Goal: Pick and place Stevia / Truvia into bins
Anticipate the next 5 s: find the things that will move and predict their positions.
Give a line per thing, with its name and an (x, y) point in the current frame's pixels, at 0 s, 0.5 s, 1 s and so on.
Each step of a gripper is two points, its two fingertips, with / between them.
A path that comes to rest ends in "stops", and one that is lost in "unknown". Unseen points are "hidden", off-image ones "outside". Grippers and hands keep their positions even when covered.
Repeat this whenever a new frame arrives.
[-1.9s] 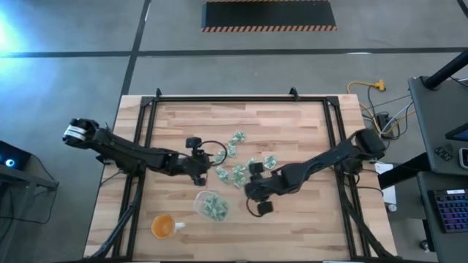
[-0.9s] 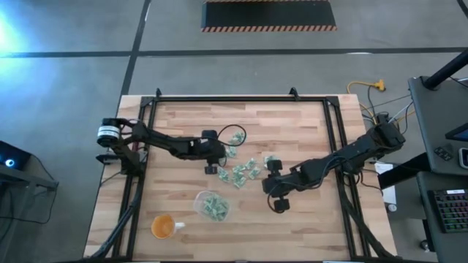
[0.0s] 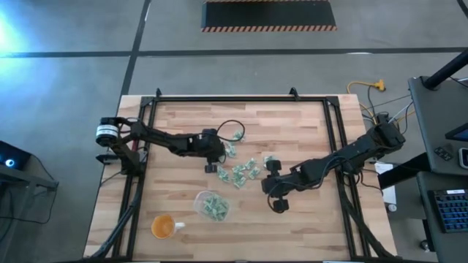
green sweetener packet: (221, 153) (221, 153) (221, 153) (219, 153) hidden hidden (207, 199) (208, 200) stops
robot's left gripper: (222, 150)/(222, 154) (219, 149)/(220, 153) (220, 152)/(220, 152) (219, 151)/(219, 151) (214, 162)/(214, 162) (207, 191)/(207, 191) (206, 200)/(206, 200) (208, 200)/(208, 200) (211, 200)/(209, 203) (215, 180)/(213, 185) (211, 160)/(211, 165)
robot's right gripper: (264, 190)/(263, 187) (263, 190)/(263, 187) (263, 190)/(263, 187) (263, 190)/(263, 187) (263, 190)/(263, 187) (263, 190)/(263, 187) (264, 190)/(263, 187) (265, 190)/(264, 187) (265, 190)/(264, 187) (267, 174)/(267, 171) (268, 171)/(269, 166)

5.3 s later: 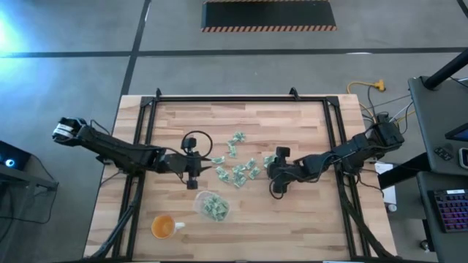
green sweetener packet: (270, 164) (270, 164) (270, 164) (269, 164) hidden (246, 185) (231, 202) (220, 213) stops
robot's right gripper: (268, 171)/(269, 165) (268, 169)/(269, 164) (267, 167)/(268, 162) (268, 165)/(268, 164) (263, 166)/(263, 166) (243, 186)/(243, 186) (229, 202)/(229, 202) (220, 214)/(220, 214) (220, 215)/(219, 212) (224, 215)/(220, 208) (249, 186)/(248, 180)

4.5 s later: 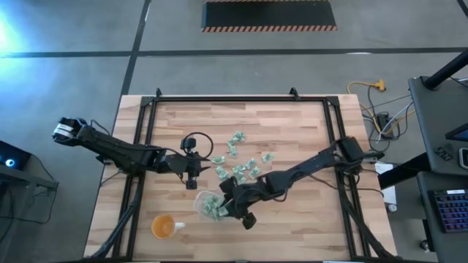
green sweetener packet: (218, 160) (218, 160) (218, 160) (218, 160) (218, 160) (218, 160) (218, 160) (218, 160) (219, 160) (220, 165) (214, 189)
robot's left gripper: (210, 161)/(210, 165) (209, 161)/(209, 166) (208, 159)/(208, 163) (218, 157)/(218, 161) (221, 153)/(221, 157) (220, 157)/(220, 160) (220, 158)/(220, 162) (220, 159)/(220, 160) (221, 156)/(221, 156) (221, 165)/(221, 165) (212, 198)/(212, 199)
robot's right gripper: (224, 215)/(220, 208) (249, 186)/(248, 180) (256, 173)/(255, 169) (269, 173)/(268, 170) (279, 178)/(278, 174) stops

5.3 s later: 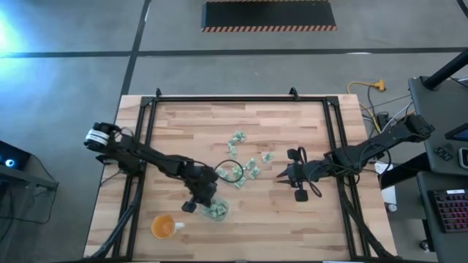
robot's left gripper: (210, 206)/(210, 207) (213, 204)/(212, 205) (216, 200)/(212, 207) (219, 169)/(218, 177) stops
robot's right gripper: (277, 181)/(277, 178) (277, 181)/(277, 178) (276, 176)/(276, 172) (268, 164)/(269, 160) (262, 164)/(262, 155) (264, 160)/(266, 152) (265, 167)/(266, 158) (265, 172)/(265, 164) (269, 170)/(269, 162) stops

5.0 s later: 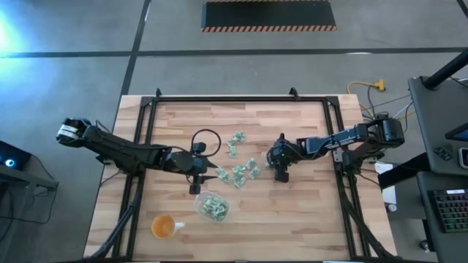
green sweetener packet: (268, 166) (265, 168) (252, 178) (241, 188) (229, 199) (217, 210) stops
robot's left gripper: (217, 168)/(217, 176) (217, 168)/(217, 176) (217, 167)/(216, 175) (206, 154)/(208, 162) (201, 153)/(202, 160) (198, 151)/(199, 158) (207, 150)/(208, 158) (213, 153)/(214, 160) (223, 164)/(222, 172) (226, 169)/(225, 176) (222, 169)/(222, 176)
robot's right gripper: (271, 167)/(271, 164) (267, 171)/(267, 169) (250, 181)/(250, 179) (242, 193)/(241, 191) (219, 201)/(218, 199) (217, 210)/(214, 206) (232, 201)/(229, 193) (264, 187)/(263, 180) (279, 179)/(278, 175) (282, 176)/(281, 172) (280, 176)/(280, 172)

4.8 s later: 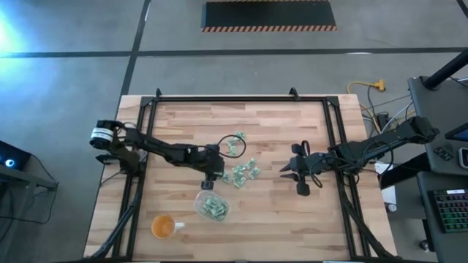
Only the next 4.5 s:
robot's left gripper: (223, 168)/(222, 175) (221, 169)/(220, 176) (220, 171)/(220, 173) (222, 164)/(222, 164) (226, 166)/(225, 171) (225, 159)/(226, 169) (225, 161)/(225, 171) (223, 162)/(223, 166) (224, 157)/(224, 158) (224, 172)/(224, 172)

